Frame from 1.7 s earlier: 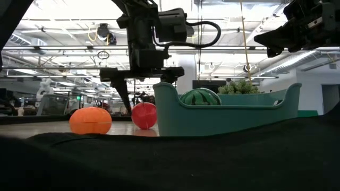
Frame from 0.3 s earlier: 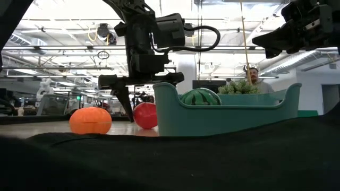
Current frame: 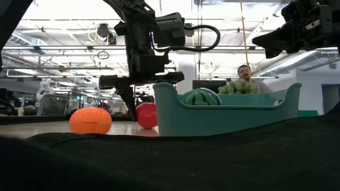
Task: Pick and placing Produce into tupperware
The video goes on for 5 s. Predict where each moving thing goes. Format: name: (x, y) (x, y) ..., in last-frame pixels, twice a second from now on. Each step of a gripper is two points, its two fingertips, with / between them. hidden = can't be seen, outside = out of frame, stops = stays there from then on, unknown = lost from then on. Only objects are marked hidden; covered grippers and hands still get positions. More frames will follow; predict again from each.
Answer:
red toy fruit: (148, 116) (150, 110) (159, 84) (172, 45) (176, 32) (179, 24) (185, 17) (195, 3) (201, 1) (224, 19) (232, 44)
robot's left gripper: (160, 119)/(138, 123) (160, 117)/(138, 121) (170, 96)/(147, 100) (183, 50)/(166, 48) (181, 34)/(173, 23) (185, 32)/(179, 19) (191, 25)/(187, 9) (200, 10)/outside (208, 7)/outside (229, 28)/(226, 7) (236, 51)/(235, 33)

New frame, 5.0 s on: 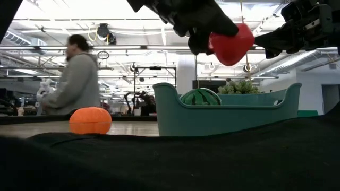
red toy fruit: (232, 44) (240, 41) (250, 46) (250, 62) (247, 88) (241, 98) (238, 100) (236, 101) (235, 102) (235, 102) (241, 108)
teal plastic bin: (227, 112) (227, 112) (227, 112) (227, 112) (226, 112) (225, 112) (223, 112) (221, 112) stops
green striped toy watermelon: (200, 105) (200, 105) (200, 105) (200, 105) (191, 105) (188, 105) (186, 105) stops
robot's left gripper: (236, 51)/(235, 33) (247, 44)/(252, 26) (248, 53)/(261, 37) (249, 67)/(262, 54) (247, 96)/(257, 94) (242, 99)/(250, 99) (245, 99)/(246, 102) (243, 102)/(241, 105) (242, 103)/(239, 107) stops

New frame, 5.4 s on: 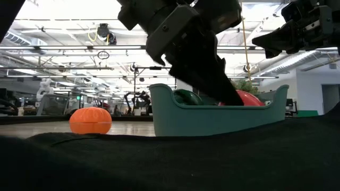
robot's left gripper: (242, 103)/(239, 104) (227, 81)/(218, 81) (203, 42)/(200, 41) (183, 5)/(182, 5) outside outside (113, 4)/(113, 4) (104, 20)/(104, 20) (102, 31)/(102, 31) (101, 39)/(101, 39) (100, 41)/(100, 41)
robot's right gripper: (253, 42)/(253, 42) (253, 42)/(253, 42) (253, 42)/(253, 42) (253, 42)/(253, 42) (253, 42)/(253, 42) (252, 37)/(252, 37) (262, 14)/(262, 14) (265, 15)/(265, 15) (265, 21)/(265, 21) (265, 25)/(265, 25) (265, 24)/(265, 24)

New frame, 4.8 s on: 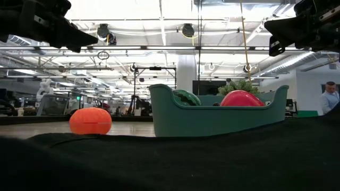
robot's left gripper: (98, 40)/(97, 40) (107, 34)/(107, 34) (111, 26)/(111, 26) (111, 8)/(110, 7) (109, 16)/(103, 7) (106, 67)/(78, 40) (103, 94)/(75, 73) (108, 114)/(80, 104) (109, 123)/(82, 118) (108, 130)/(78, 127) (111, 127)/(78, 127)

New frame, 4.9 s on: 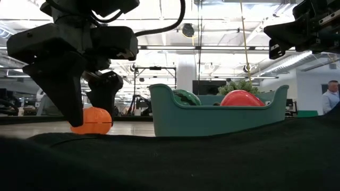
orange toy pumpkin: (90, 121) (90, 121) (93, 112) (96, 102) (98, 93) (105, 83) (121, 59) (143, 25) (160, 15) (186, 10) (212, 9)
robot's left gripper: (110, 128)/(77, 127) (109, 136)/(77, 141) (108, 138)/(80, 144) (102, 139)/(83, 143) (112, 104)/(95, 103) (121, 90)/(106, 87) (138, 68)/(123, 60) (163, 28)/(152, 16) (171, 26)/(161, 14) (197, 13)/outside (224, 25)/(222, 11)

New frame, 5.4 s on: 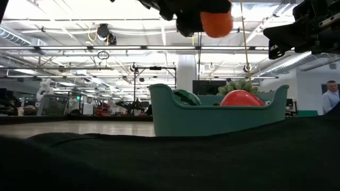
red toy fruit: (242, 108) (242, 108) (239, 108) (237, 108) (234, 108) stops
orange toy pumpkin: (216, 18) (217, 60) (212, 70) (207, 80) (204, 88) (203, 91) (201, 92) (200, 95) stops
teal plastic bin: (218, 112) (218, 112) (216, 112) (213, 112) (209, 113) stops
green striped toy watermelon: (182, 105) (182, 105) (179, 105) (177, 105) (174, 106) (171, 106) stops
robot's left gripper: (229, 27)/(227, 10) (231, 67)/(227, 58) (224, 85)/(218, 81) (221, 89)/(213, 86) (221, 98)/(214, 96) (221, 109)/(210, 109) (226, 100)/(211, 96) (216, 66)/(203, 57) (183, 68)/(182, 68) (171, 85)/(171, 85) (167, 59)/(167, 59)

